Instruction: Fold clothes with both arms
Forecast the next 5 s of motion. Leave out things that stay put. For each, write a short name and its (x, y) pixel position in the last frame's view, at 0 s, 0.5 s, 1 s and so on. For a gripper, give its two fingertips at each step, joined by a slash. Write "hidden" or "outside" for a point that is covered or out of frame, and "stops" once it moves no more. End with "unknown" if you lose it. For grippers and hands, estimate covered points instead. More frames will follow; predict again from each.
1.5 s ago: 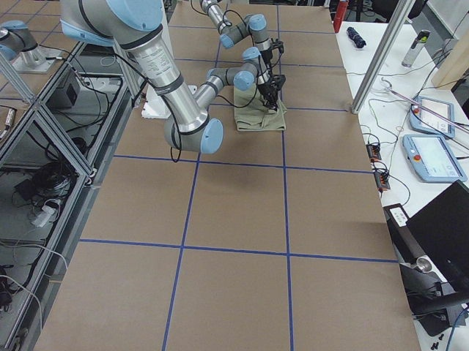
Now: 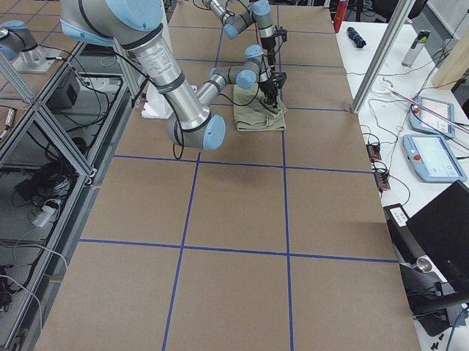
robot's left gripper: (274, 65)/(273, 72) (274, 65)/(273, 72) (274, 65)/(273, 72) (273, 69)/(273, 76) (274, 79)/(275, 86) (275, 87)/(277, 91) (276, 89)/(276, 90) (280, 81)/(280, 82) (280, 60)/(279, 65) (282, 20)/(277, 29) outside/(270, 3)
robot's right gripper: (277, 106)/(276, 108) (283, 116)/(283, 116) (288, 110)/(286, 115) (292, 98)/(291, 110) (295, 102)/(296, 115) (295, 104)/(296, 117) (294, 105)/(295, 118) (293, 108)/(294, 121) (295, 116)/(298, 129) (303, 146)/(311, 163) (283, 189)/(288, 211)

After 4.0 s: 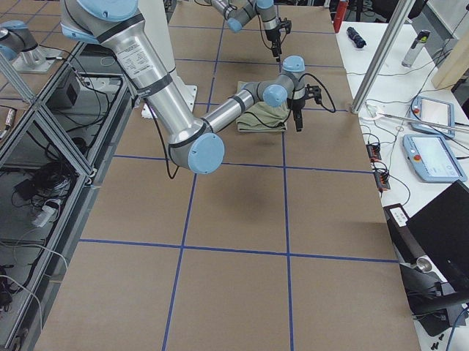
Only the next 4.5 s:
robot's left gripper: (280, 57)/(279, 63) (283, 17)/(277, 26) outside/(270, 2) outside outside stops
robot's right gripper: (296, 117)/(299, 131) (304, 149)/(312, 167) (281, 193)/(285, 216) (262, 205)/(262, 229) (257, 204)/(257, 228) (256, 205)/(256, 229) (256, 206)/(255, 230) stops

